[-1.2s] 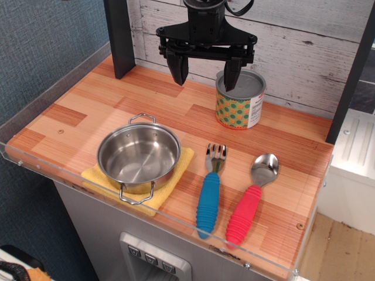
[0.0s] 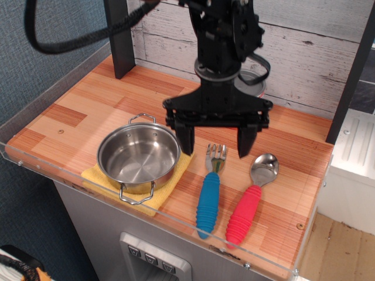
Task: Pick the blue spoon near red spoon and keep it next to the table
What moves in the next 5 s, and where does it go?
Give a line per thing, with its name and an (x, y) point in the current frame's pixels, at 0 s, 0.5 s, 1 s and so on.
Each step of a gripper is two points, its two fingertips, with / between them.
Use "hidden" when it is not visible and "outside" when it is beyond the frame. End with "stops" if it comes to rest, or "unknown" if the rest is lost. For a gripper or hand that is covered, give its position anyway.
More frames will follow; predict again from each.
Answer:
blue-handled fork: (210, 193) (210, 193) (210, 193) (210, 192) (210, 192) (212, 178) (197, 159) (155, 132) (106, 111) (82, 113) (78, 121)
black robot gripper: (188, 155)/(243, 157) (189, 171)/(239, 172) (191, 187)/(236, 188) (192, 200)/(232, 201) (194, 203)/(221, 203) (197, 189)/(224, 190) (182, 169)/(208, 171) (141, 139)/(165, 144) (89, 114)/(111, 121) (64, 117)/(84, 124) (62, 125)/(81, 132)

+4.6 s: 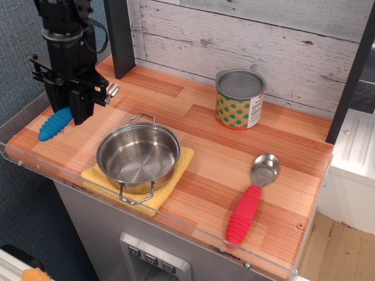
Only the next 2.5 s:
blue-handled fork: (77, 114) (79, 122) (80, 131) (80, 134) stops
black robot gripper: (59, 117)/(79, 124) (62, 127)/(81, 134) (64, 136)/(83, 143) (65, 141)/(83, 147) (57, 140)/(86, 151) (49, 133)/(84, 146)

